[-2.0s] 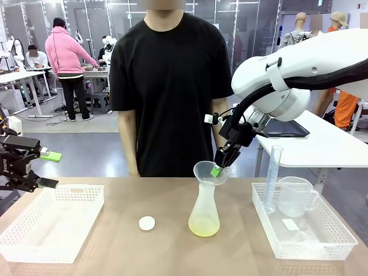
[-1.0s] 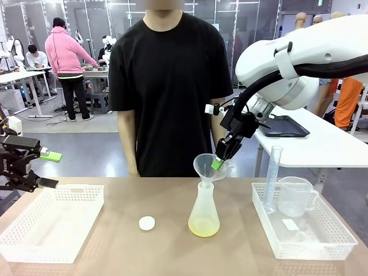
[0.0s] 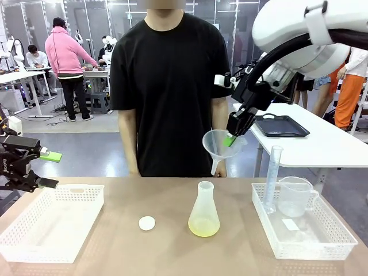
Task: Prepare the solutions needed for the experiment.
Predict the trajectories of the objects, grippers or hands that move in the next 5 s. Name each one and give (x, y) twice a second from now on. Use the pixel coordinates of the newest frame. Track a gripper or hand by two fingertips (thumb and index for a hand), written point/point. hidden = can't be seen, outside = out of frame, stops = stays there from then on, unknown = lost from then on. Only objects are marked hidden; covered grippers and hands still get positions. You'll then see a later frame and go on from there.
clear plastic funnel: (222, 147) (271, 142) (284, 155) (296, 168) (301, 184) (297, 199) (294, 207) (289, 210) (286, 212) stops
conical flask with yellow liquid: (204, 212) (204, 212) (204, 212) (204, 212) (204, 204) (200, 191) (194, 182) (191, 170) (187, 161) (183, 162) (180, 162)
white screw cap: (147, 223) (147, 223) (147, 223) (147, 223) (147, 223) (147, 223) (150, 213) (159, 189) (166, 167) (171, 154) (176, 141)
hand on the left: (140, 181)/(137, 190) (141, 180)/(138, 190) (165, 182)/(165, 194) (188, 184)/(192, 199) (200, 177)/(208, 191) (196, 164)/(204, 176) (189, 161)/(194, 171) (177, 160)/(177, 173) (169, 157)/(164, 171) (176, 143)/(169, 156) (183, 130)/(174, 140)
hand on the right: (214, 177)/(220, 182) (214, 177)/(220, 181) (216, 175)/(220, 180) (217, 174)/(220, 178) (218, 172)/(219, 177) (214, 166)/(217, 172) (204, 157)/(212, 167) (191, 153)/(200, 160) (181, 148)/(189, 155) (181, 145)/(184, 155) (181, 142)/(179, 155)
robot's right gripper: (226, 145)/(225, 145) (275, 139)/(274, 139) (310, 155)/(309, 155) (310, 157)/(309, 156) (312, 185)/(311, 184) (306, 199)/(305, 198) (311, 205)/(304, 202) (314, 206)/(301, 202) (314, 206)/(301, 202) (314, 206)/(301, 202) (313, 203)/(300, 198)

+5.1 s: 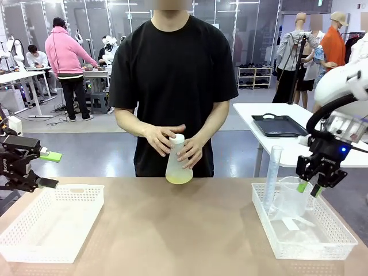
clear plastic funnel: (286, 212) (286, 212) (286, 212) (286, 212) (286, 212) (286, 212) (286, 212) (286, 212) (286, 212) (286, 212) (284, 201)
conical flask with yellow liquid: (179, 162) (181, 162) (178, 168) (174, 204) (173, 214) stops
white screw cap: (177, 139) (178, 138) (171, 144) (172, 176) (172, 188) stops
white perforated basket: (302, 221) (302, 221) (302, 221) (302, 221) (302, 221) (302, 221) (302, 221) (302, 221) (302, 221) (302, 221) (299, 211)
clear graduated cylinder: (272, 180) (272, 180) (272, 180) (272, 180) (272, 180) (272, 180) (272, 180) (272, 180) (272, 180) (272, 180) (270, 171)
clear measuring beaker with handle: (295, 197) (295, 197) (295, 197) (295, 197) (295, 197) (295, 197) (295, 197) (295, 197) (295, 197) (295, 197) (293, 189)
hand on the left: (185, 127)/(175, 137) (173, 135)/(174, 137) (173, 140)/(170, 150) (175, 171)/(170, 183) (160, 178)/(155, 188) (130, 170)/(127, 175) (133, 177)/(130, 184) (160, 176)/(155, 183) (214, 196)/(213, 205) (276, 222)/(279, 233) (307, 223)/(312, 233)
hand on the right: (181, 141)/(178, 155) (183, 142)/(179, 154) (179, 148)/(196, 167) (210, 155)/(210, 162) (209, 165)/(209, 171) (204, 168)/(204, 174) (209, 165)/(208, 170) (216, 160)/(215, 164) (235, 165)/(232, 169) (256, 173)/(251, 177) (271, 170)/(263, 174)
robot's left gripper: (61, 160)/(57, 183) (61, 160)/(57, 183) (61, 160)/(57, 183) (61, 160)/(57, 183) (61, 160)/(57, 183) (61, 160)/(57, 183) (61, 160)/(57, 183) (61, 160)/(57, 183) (44, 144)/(44, 165) (37, 135)/(44, 145) (35, 133)/(45, 139)
robot's right gripper: (313, 198)/(300, 193) (309, 171)/(294, 162) (289, 149)/(283, 132) (286, 147)/(287, 126) (291, 149)/(292, 127) stops

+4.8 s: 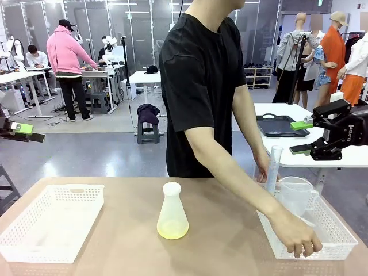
clear plastic funnel: (286, 212) (281, 186) (265, 147) (271, 133) (277, 120) stops
white perforated basket: (302, 221) (293, 195) (267, 148) (273, 133) (279, 118) stops
clear graduated cylinder: (272, 180) (266, 158) (253, 124) (260, 115) (267, 105) stops
clear measuring beaker with handle: (295, 197) (289, 178) (270, 137) (274, 125) (279, 113) stops
hand on the left: (313, 237)/(319, 250) (298, 202)/(301, 209) (270, 148)/(271, 154) (278, 134)/(279, 140) (286, 120)/(286, 125) (287, 121)/(288, 127) (287, 138)/(291, 146) (286, 142)/(292, 151) (285, 143)/(291, 151) (285, 140)/(292, 146) (285, 140)/(292, 145)
hand on the right: (269, 177)/(262, 182) (275, 159)/(265, 163) (259, 122)/(253, 128) (263, 113)/(258, 118) (268, 103)/(264, 108) (269, 104)/(264, 109) (261, 111)/(258, 115) (257, 114)/(255, 119) stops
robot's left gripper: (35, 132)/(45, 138) (35, 133)/(45, 140) (53, 139)/(63, 135) (75, 157)/(95, 147) (106, 168)/(126, 157) (103, 167)/(123, 156) (124, 168)/(143, 151) (135, 186)/(156, 171) (149, 190)/(170, 175) (155, 195)/(176, 181) (158, 197)/(179, 185)

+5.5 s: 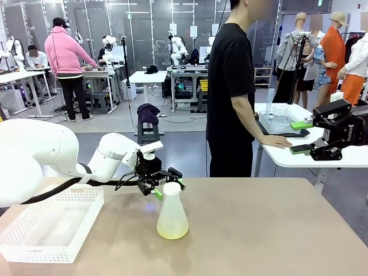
conical flask with yellow liquid: (173, 214) (173, 214) (173, 214) (173, 214) (171, 215) (168, 213) (164, 207) (159, 187) (139, 165) (105, 161) (70, 156)
white screw cap: (172, 188) (172, 188) (172, 188) (172, 188) (170, 189) (169, 187) (166, 182) (158, 163) (135, 142) (95, 137) (55, 132)
robot's left gripper: (164, 198)/(184, 187) (164, 200)/(186, 189) (159, 202)/(184, 194) (164, 204)/(186, 197) (172, 204)/(182, 200) (174, 203)/(179, 202) (173, 203)/(179, 201) (168, 182)/(174, 179) (146, 148)/(152, 145) (92, 113)/(97, 109) (52, 126)/(57, 121)

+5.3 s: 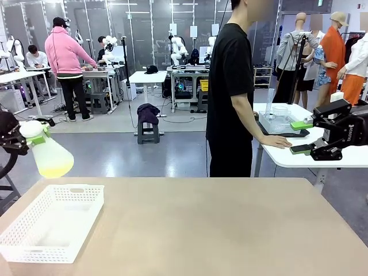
conical flask with yellow liquid: (50, 154) (54, 162) (56, 171) (56, 186) (59, 199) (61, 204) (61, 208) stops
white screw cap: (31, 129) (36, 137) (40, 147) (42, 161) (48, 174) (52, 179) (55, 182) stops
robot's left gripper: (51, 140)/(55, 135) (56, 152)/(61, 147) (55, 153)/(60, 148) (57, 172)/(62, 167) (62, 187)/(67, 182) (65, 191)/(70, 187) (67, 196)/(73, 192) (61, 201)/(73, 191) (49, 203)/(69, 187) stops

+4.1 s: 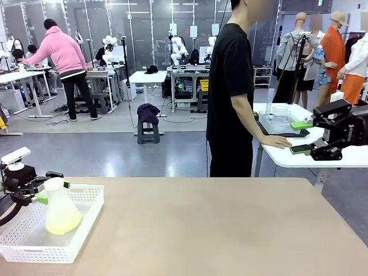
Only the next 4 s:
robot's left gripper: (48, 202)/(68, 187) (47, 203)/(68, 186) (47, 203)/(68, 186) (45, 202)/(66, 185) (29, 192)/(49, 175) (13, 173)/(35, 155) (5, 163)/(31, 158) (4, 164)/(31, 159) outside/(11, 164)

